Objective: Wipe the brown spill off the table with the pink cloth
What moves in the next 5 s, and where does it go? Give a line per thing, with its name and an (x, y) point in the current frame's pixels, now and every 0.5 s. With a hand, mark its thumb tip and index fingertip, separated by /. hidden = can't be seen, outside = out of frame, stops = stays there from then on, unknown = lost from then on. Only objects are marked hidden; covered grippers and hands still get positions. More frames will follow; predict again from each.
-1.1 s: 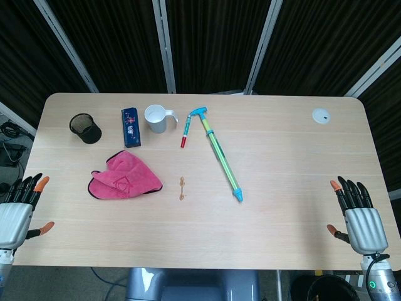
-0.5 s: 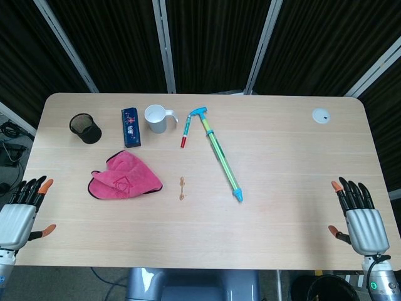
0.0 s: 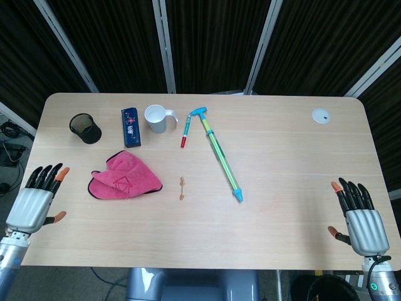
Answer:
pink cloth: (124, 178) (124, 178) (125, 179) (150, 178) (188, 189) (206, 205) (185, 194) (165, 181) (168, 182) (195, 195) (171, 179)
left hand: (65, 213)/(68, 168) (92, 194)/(103, 160) (116, 186)/(126, 161) (144, 185)/(152, 168) (180, 195)/(187, 182) (198, 208)/(205, 197) (178, 198)/(185, 185) (159, 185)/(166, 172) (163, 185)/(169, 173) (188, 199)/(195, 187) (163, 185)/(169, 173)
right hand: (328, 227)/(332, 182) (330, 226)/(335, 182) (332, 226)/(339, 181) stops

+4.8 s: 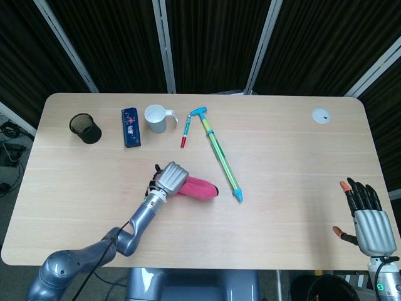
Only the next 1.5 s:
pink cloth: (184, 186) (151, 170) (132, 157) (105, 173)
left hand: (177, 192)/(184, 180) (142, 176)/(147, 162) (119, 167)/(123, 152) (89, 177)/(101, 146)

